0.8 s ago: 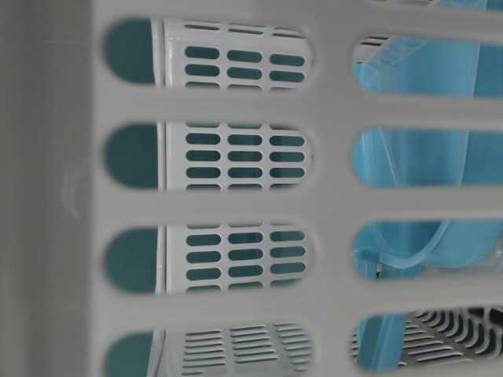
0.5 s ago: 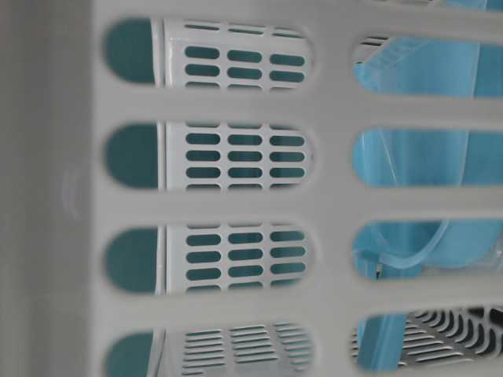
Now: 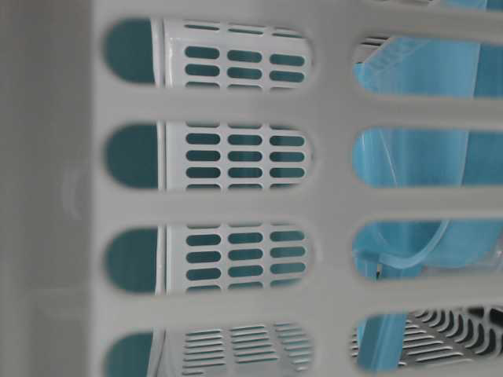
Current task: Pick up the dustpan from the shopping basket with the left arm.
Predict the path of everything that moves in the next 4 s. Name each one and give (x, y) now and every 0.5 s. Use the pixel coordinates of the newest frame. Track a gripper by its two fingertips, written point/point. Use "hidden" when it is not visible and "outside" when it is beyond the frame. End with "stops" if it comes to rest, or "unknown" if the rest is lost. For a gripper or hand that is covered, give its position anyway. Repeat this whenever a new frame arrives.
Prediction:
blue plastic dustpan: (431, 156) (431, 156) (432, 156) (436, 158) (228, 141) hidden hidden hidden hidden
black robot gripper: outside (174, 284)/(171, 313) (319, 288)/(331, 318) (440, 294)/(456, 318) (268, 270)/(269, 289) outside outside outside outside

